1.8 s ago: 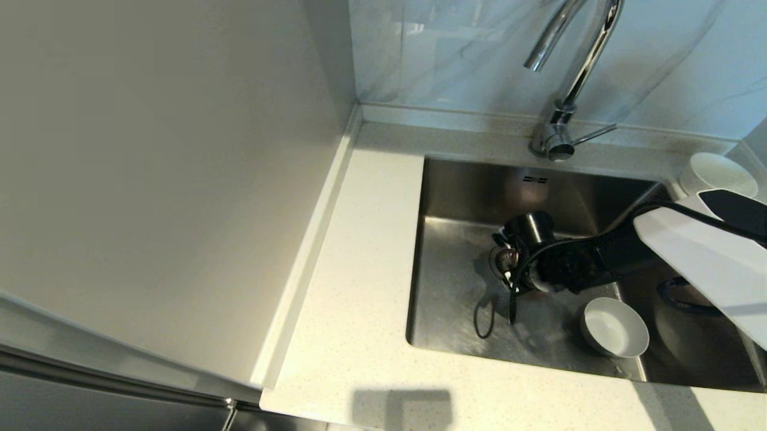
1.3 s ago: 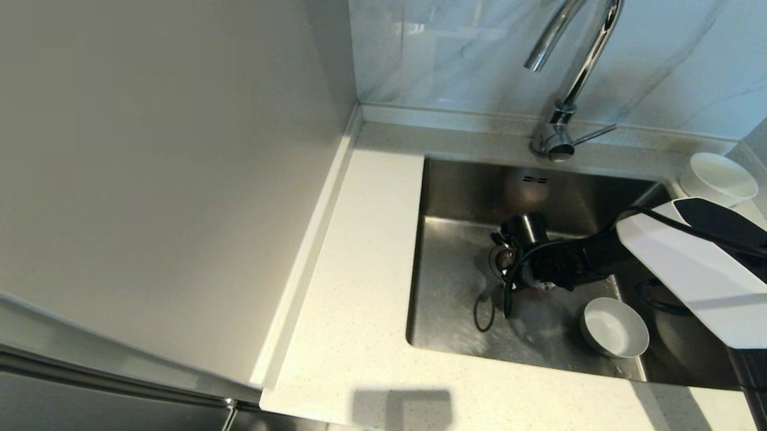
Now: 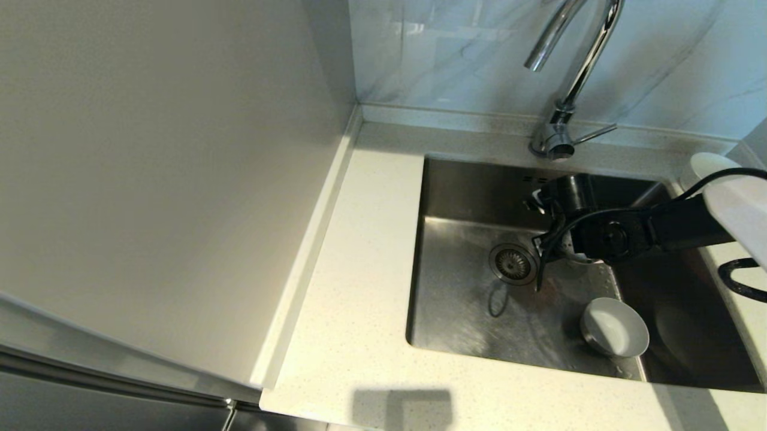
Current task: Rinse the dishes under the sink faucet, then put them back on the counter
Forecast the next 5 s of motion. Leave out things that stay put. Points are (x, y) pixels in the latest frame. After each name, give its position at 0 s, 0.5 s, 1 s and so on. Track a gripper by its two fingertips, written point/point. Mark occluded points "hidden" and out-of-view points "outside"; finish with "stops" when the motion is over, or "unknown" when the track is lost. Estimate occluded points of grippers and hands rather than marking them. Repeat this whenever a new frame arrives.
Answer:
robot's right gripper: (560, 243)/(561, 243) (649, 202)/(650, 201) (718, 208)/(720, 207) (736, 226)/(737, 226) (733, 247)/(735, 247) (719, 245)/(753, 237) (683, 218)/(741, 202) (633, 251)/(694, 231) (604, 270)/(664, 256) (574, 290)/(632, 288) (562, 306)/(616, 309)

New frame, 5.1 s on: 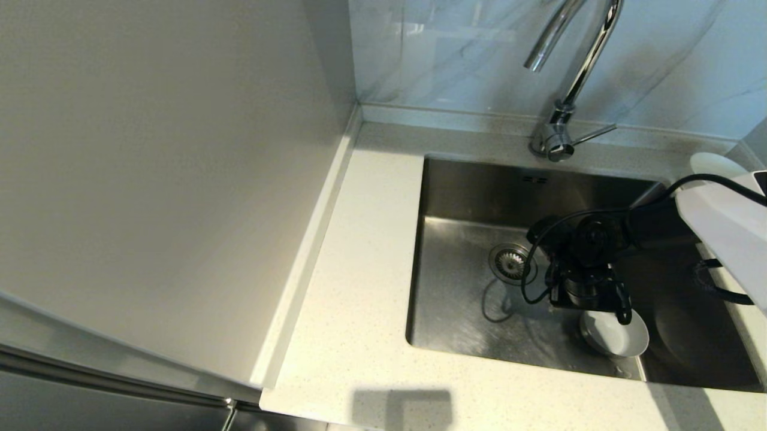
white bowl: (614, 328) (614, 328) (614, 328) (624, 333) (627, 317) (617, 279) hidden hidden hidden hidden hidden
robot's right gripper: (562, 306)/(616, 310) (569, 299)/(620, 306) (577, 305)/(617, 311) (595, 313)/(596, 314) (597, 306)/(599, 306) (573, 267)/(574, 267) (676, 243)/(678, 243) outside outside (766, 295)/outside outside

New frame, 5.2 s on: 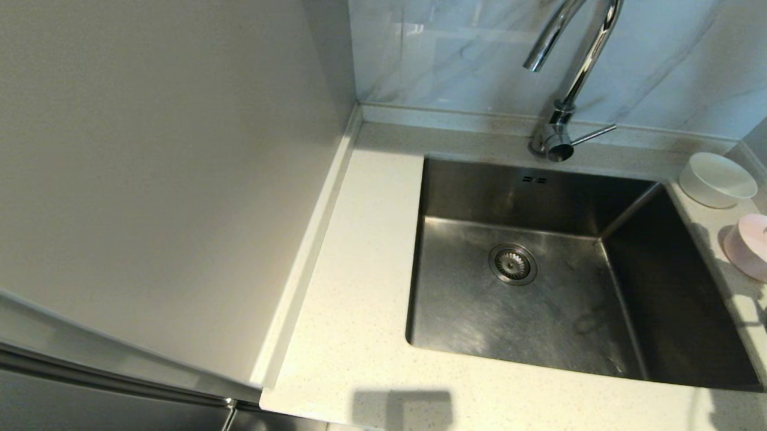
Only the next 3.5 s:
robot's right gripper: outside (760, 172)/outside outside outside outside outside stops

